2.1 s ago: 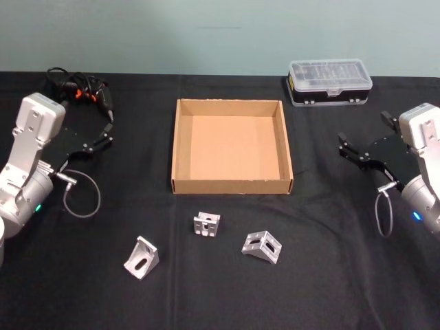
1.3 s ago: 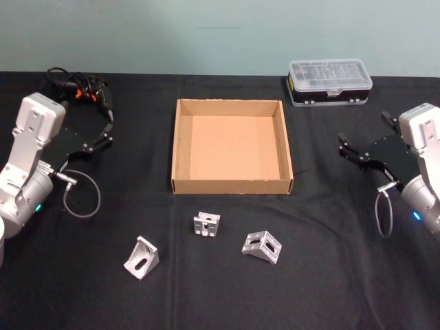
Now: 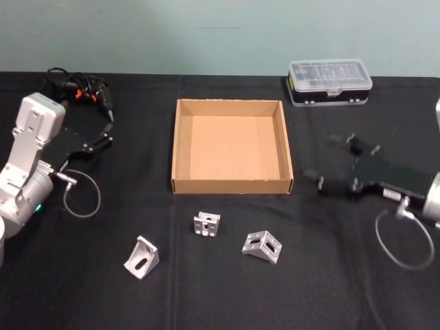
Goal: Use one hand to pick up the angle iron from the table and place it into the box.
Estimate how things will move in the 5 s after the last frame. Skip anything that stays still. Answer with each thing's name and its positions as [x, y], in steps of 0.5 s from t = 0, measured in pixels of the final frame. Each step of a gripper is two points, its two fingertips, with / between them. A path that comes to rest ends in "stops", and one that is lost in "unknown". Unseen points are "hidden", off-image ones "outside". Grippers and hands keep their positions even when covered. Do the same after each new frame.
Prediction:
silver angle bracket: [262, 247] [262, 247] [262, 247] [262, 247] [262, 247] [262, 247] [262, 246] [258, 219] [252, 175] [247, 118] [244, 111]
robot's right gripper: [308, 171]/[333, 138] [281, 241]/[293, 200] [261, 262]/[273, 221] [256, 267]/[269, 227] [251, 263]/[267, 224] [250, 263]/[267, 225] [252, 256]/[263, 231] [254, 252]/[262, 235] [246, 196]/[256, 180] [237, 113]/[250, 100] [233, 112]/[246, 102]

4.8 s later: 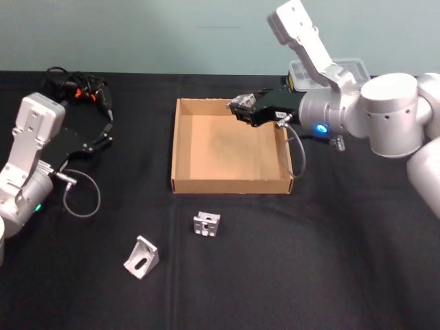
silver angle bracket: [244, 106] [243, 120] [246, 131] [246, 140] [245, 145] stops
robot's right gripper: [235, 109]/[248, 99] [232, 123]/[245, 114] [234, 132]/[247, 123] [229, 134]/[251, 119] [225, 136]/[255, 117] [225, 122]/[255, 103] [205, 168]/[224, 133] [210, 228]/[218, 186] [203, 239]/[212, 198] [198, 244]/[209, 205] [196, 249]/[207, 210]

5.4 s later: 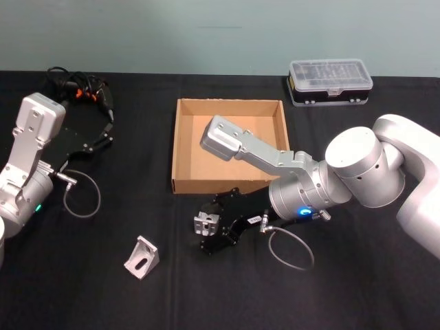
silver angle bracket: [207, 224] [207, 224] [207, 225] [200, 208] [196, 141] [223, 96] [232, 96] [232, 106] [230, 118] [228, 132] hidden
robot's right gripper: [196, 247]/[206, 211] [199, 237]/[203, 220] [202, 229]/[203, 225] [200, 219]/[201, 216] [190, 142]/[192, 139] [223, 88]/[226, 86] [228, 94]/[231, 92] [225, 109]/[228, 107] [225, 114]/[227, 112] [218, 117]/[232, 107] [211, 117]/[238, 97]

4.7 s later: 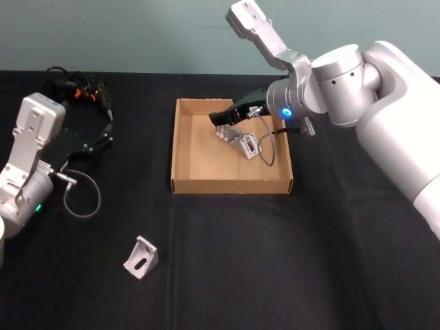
robot's right gripper: [214, 119]/[235, 105] [205, 105]/[235, 84] [180, 139]/[203, 107] [159, 222]/[167, 178] [155, 261]/[155, 215] [147, 272]/[147, 225] [142, 269]/[145, 224] [140, 269]/[145, 224] [139, 267]/[145, 223] [139, 259]/[143, 231] [142, 248]/[143, 240]

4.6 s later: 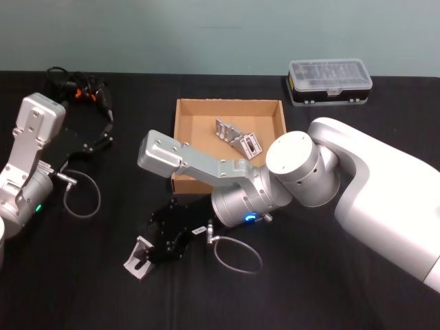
silver angle bracket: [142, 258] [142, 251] [143, 245] [143, 223] [171, 153] [208, 130] [218, 138] [216, 148] stops
robot's right gripper: [140, 257]/[143, 232] [143, 246]/[144, 241] [143, 246]/[144, 241] [140, 213]/[141, 209] [165, 128]/[167, 124] [218, 114]/[220, 111] [219, 130]/[222, 127] [217, 133]/[219, 130] [212, 137]/[222, 125] [203, 136]/[224, 110] [216, 132]/[237, 97]

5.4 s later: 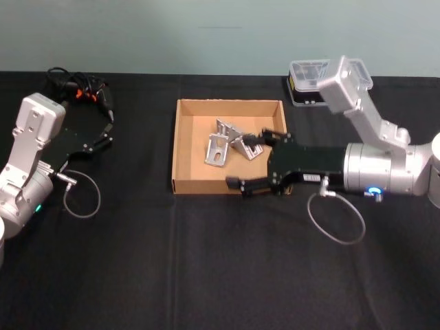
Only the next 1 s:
robot's right gripper: [230, 183]/[245, 143] [230, 214]/[244, 175] [231, 212]/[245, 174]

